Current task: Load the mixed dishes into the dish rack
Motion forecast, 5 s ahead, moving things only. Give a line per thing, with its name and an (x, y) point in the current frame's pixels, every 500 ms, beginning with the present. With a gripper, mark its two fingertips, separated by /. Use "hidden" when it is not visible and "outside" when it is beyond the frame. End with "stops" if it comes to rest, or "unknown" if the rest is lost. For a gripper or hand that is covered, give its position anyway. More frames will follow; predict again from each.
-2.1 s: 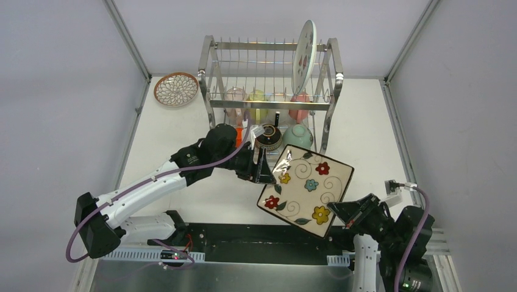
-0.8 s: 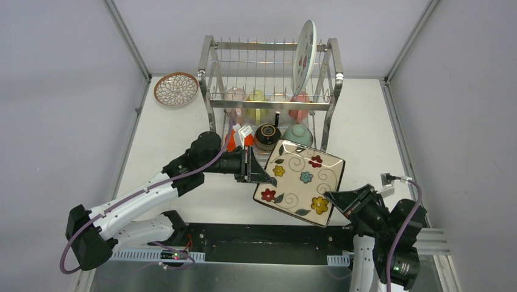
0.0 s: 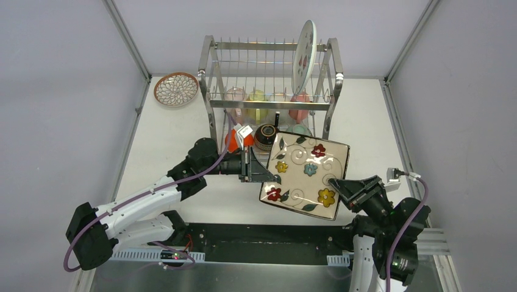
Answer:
square floral plate: (305, 175) (305, 175) (305, 174) (306, 173) (308, 171) (314, 162) (321, 140) (330, 104) (329, 75) (326, 48) (319, 28)
robot's left gripper: (276, 179)/(277, 179) (276, 179)/(276, 179) (276, 182)/(276, 182) (274, 184)/(274, 184) (262, 177)/(267, 183) (251, 171)/(259, 186) (241, 162)/(251, 182) (231, 155)/(247, 173) (227, 150)/(245, 166) (226, 132)/(243, 150) (221, 113)/(242, 131)
robot's right gripper: (330, 179)/(330, 182) (330, 176)/(330, 179) (329, 176)/(330, 178) (329, 177)/(329, 177) (336, 173)/(337, 174) (345, 164)/(345, 165) (352, 146)/(352, 146) (363, 104)/(363, 104) (376, 61)/(376, 62) (382, 39)/(382, 40) (351, 31)/(351, 32)

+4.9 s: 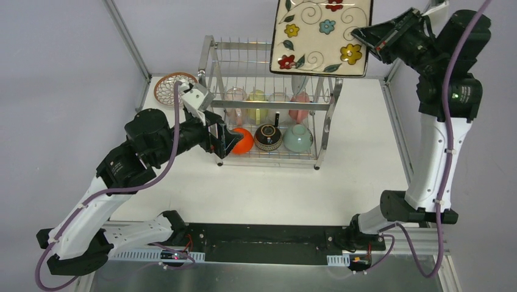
square floral plate: (322, 25) (299, 46) (279, 62) (269, 64) (268, 56) (268, 56) (269, 56) (268, 55) (262, 51) (259, 45) (258, 41)
robot's left gripper: (222, 115)/(243, 133) (216, 93)/(238, 108) (237, 76)/(258, 95) (255, 86)/(265, 114) (270, 84)/(276, 107) (276, 74)/(281, 89) (281, 78)/(281, 79) (281, 75)/(282, 77) (276, 63)/(278, 65) (272, 56)/(274, 58) (272, 47)/(274, 49)
robot's right gripper: (356, 32)/(356, 32) (336, 36)/(336, 37) (308, 60)/(309, 60) (295, 58)/(295, 59) (297, 53)/(297, 53) (293, 58)/(293, 58) (297, 55)/(298, 55) (296, 47)/(299, 51) (317, 25)/(321, 32) (314, 39)/(326, 51) (325, 66)/(337, 75)

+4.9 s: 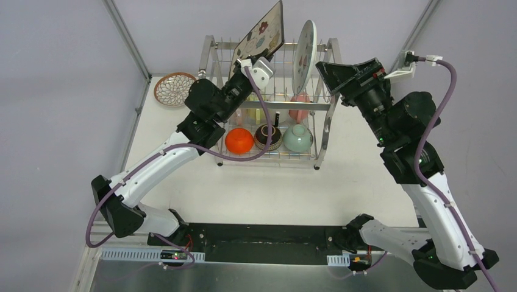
square floral plate: (258, 42) (260, 39) (262, 37) (262, 34) (260, 35) (262, 35) (265, 34) (271, 31) (281, 33) (282, 39) (277, 42)
robot's left gripper: (271, 50)/(273, 52) (272, 42)/(274, 44) (274, 39)/(276, 40) (273, 35)/(275, 37) (269, 35)/(271, 36) (269, 34)/(271, 35) (271, 27)/(273, 28) (278, 23)/(280, 24) (294, 27)/(297, 28) (292, 34)/(294, 35) (281, 41)/(283, 42)
robot's right gripper: (319, 62)/(332, 71) (330, 72)/(343, 80) (337, 75)/(350, 83) (338, 76)/(351, 85) (337, 78)/(352, 86) (341, 80)/(356, 87) (341, 80)/(356, 88) (341, 80)/(356, 88) (345, 82)/(360, 90) stops

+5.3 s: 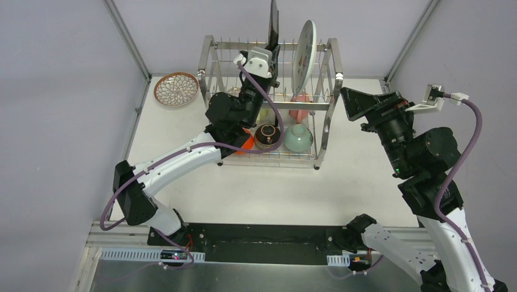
robot's left gripper: (276, 42)/(278, 43) (281, 53)/(284, 54) (273, 52)/(288, 58) (242, 54)/(272, 66) (199, 43)/(235, 53) (158, 35)/(193, 36) (152, 87)/(170, 73) (168, 115)/(174, 103) (167, 114)/(171, 102) (170, 112)/(172, 102) (174, 108)/(175, 103)
robot's right gripper: (343, 87)/(359, 95) (343, 88)/(359, 96) (344, 89)/(360, 96) (341, 103)/(358, 109) (338, 134)/(355, 139) (339, 149)/(355, 152) (336, 152)/(354, 156) (336, 153)/(353, 157) (336, 153)/(352, 157) stops

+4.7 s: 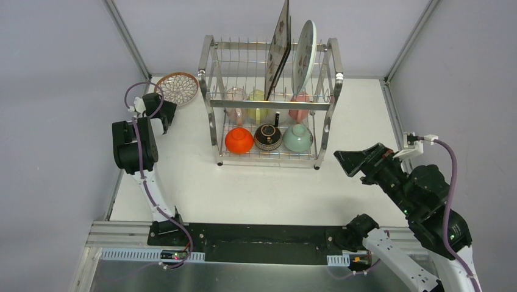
round brown-rimmed patterned plate: (176, 90) (177, 91) (181, 100) (175, 116) (176, 139) (175, 154) (174, 158) (174, 162) stops
robot's left gripper: (172, 112)/(175, 103) (174, 106)/(175, 103) (172, 115)/(172, 115) (163, 128)/(163, 128) (162, 153)/(162, 152) (161, 175)/(161, 175) (163, 182)/(163, 182) (159, 190)/(162, 178) (157, 154)/(169, 142) (157, 131)/(171, 123) (153, 140)/(165, 132)

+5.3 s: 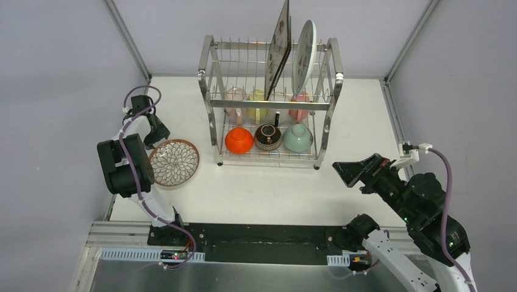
round brown-rimmed patterned plate: (174, 163) (178, 165) (182, 168) (191, 178) (202, 185) (209, 187) (211, 189) (211, 189) (211, 189) (216, 191) (221, 194)
robot's left gripper: (155, 145)/(165, 137) (158, 149)/(168, 141) (168, 145)/(177, 137) (174, 160)/(182, 151) (180, 170)/(187, 161) (188, 170)/(196, 160) (183, 167)/(195, 157) (180, 152)/(201, 146) (175, 153)/(198, 147) (191, 154)/(209, 152) (205, 161)/(218, 162)
robot's right gripper: (334, 163)/(351, 166) (330, 164)/(345, 168) (328, 165)/(343, 168) (317, 163)/(330, 167) (303, 159)/(315, 166) (278, 160)/(294, 167) (238, 178)/(258, 178) (231, 183)/(244, 184) (232, 185)/(237, 186) (235, 185)/(235, 185) (253, 191)/(253, 191)

